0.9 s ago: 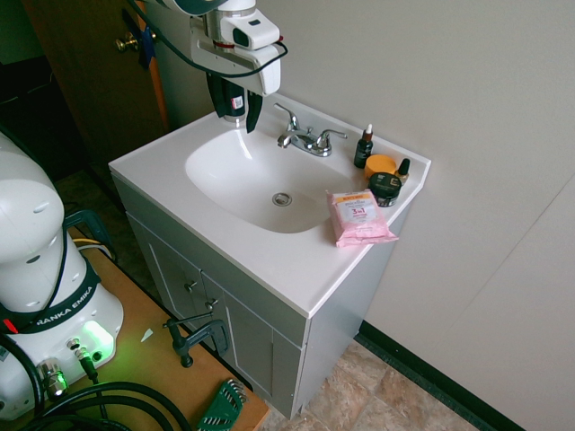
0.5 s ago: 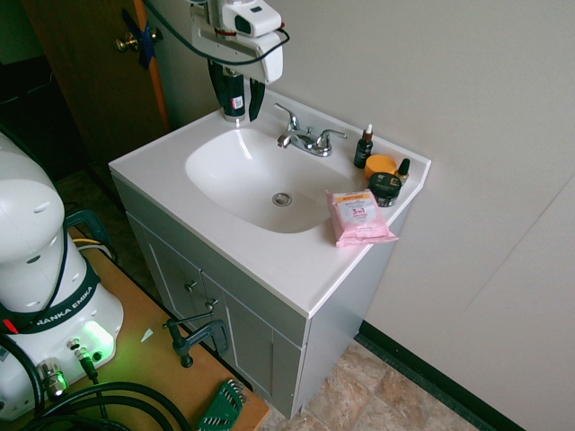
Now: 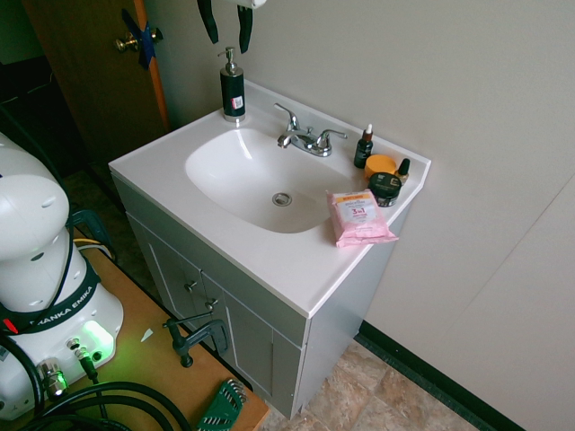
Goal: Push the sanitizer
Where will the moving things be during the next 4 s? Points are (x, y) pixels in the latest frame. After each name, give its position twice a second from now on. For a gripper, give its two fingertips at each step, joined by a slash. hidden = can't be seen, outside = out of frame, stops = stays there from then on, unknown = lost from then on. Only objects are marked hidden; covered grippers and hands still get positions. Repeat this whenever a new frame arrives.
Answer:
gripper: (247, 51)/(219, 41) (243, 31)/(217, 22) (245, 30)/(219, 23) (238, 31)/(223, 27) (236, 34)/(230, 32) (234, 41)/(233, 41) (233, 45)/(233, 45) (232, 50)/(232, 50) (233, 41)/(233, 41)

